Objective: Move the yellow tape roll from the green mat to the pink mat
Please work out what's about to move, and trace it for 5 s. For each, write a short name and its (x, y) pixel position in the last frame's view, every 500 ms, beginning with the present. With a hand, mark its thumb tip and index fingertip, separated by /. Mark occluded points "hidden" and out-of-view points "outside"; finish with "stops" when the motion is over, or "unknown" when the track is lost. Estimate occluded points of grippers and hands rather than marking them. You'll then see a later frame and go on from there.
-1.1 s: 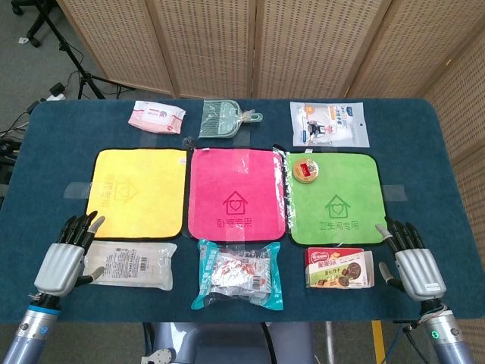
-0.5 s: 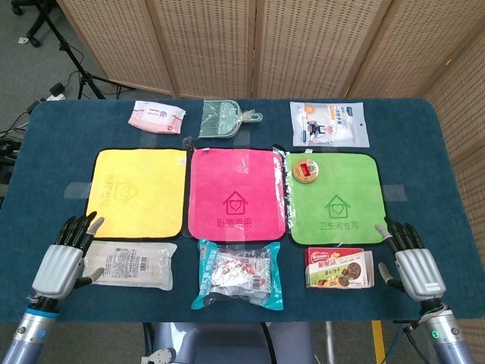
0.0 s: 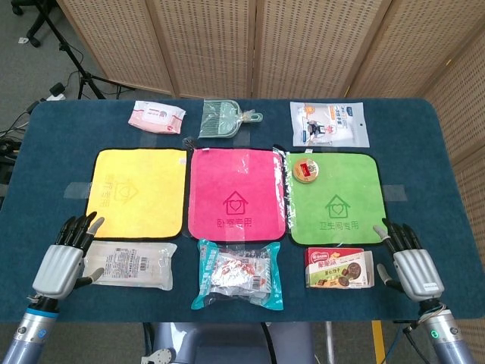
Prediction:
yellow tape roll: (305, 171) (305, 171) (305, 171) (305, 171) (305, 171) (305, 171) (302, 172) (297, 175) (291, 179) (282, 185) (275, 190)
left robot hand: (103, 268)/(103, 218) (105, 269)/(106, 218) (104, 264)/(102, 214) (107, 265)/(106, 215) (110, 267)/(109, 217) (111, 268)/(111, 218) (113, 269)/(113, 219) stops
right robot hand: (378, 265)/(374, 226) (353, 244)/(349, 204) (327, 199)/(325, 162) (315, 179)/(314, 146) (308, 182)/(306, 152) (306, 183)/(306, 154) (301, 188)/(301, 158) (297, 194)/(297, 165) (293, 201)/(291, 172) (285, 208)/(282, 179) (280, 215)/(276, 185)

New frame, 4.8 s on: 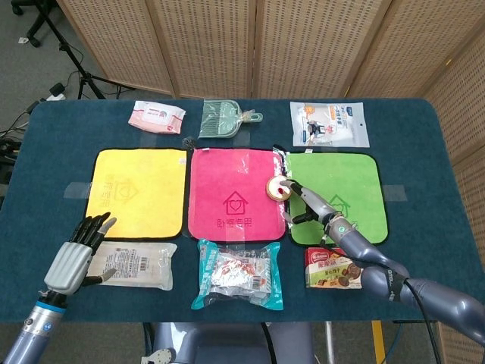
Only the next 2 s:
yellow tape roll: (279, 188) (270, 192) (260, 197) (252, 202) (249, 202)
right robot hand: (283, 212)/(280, 183) (275, 220)/(271, 189) (267, 228)/(261, 197) (257, 239)/(249, 207) (251, 249)/(242, 215)

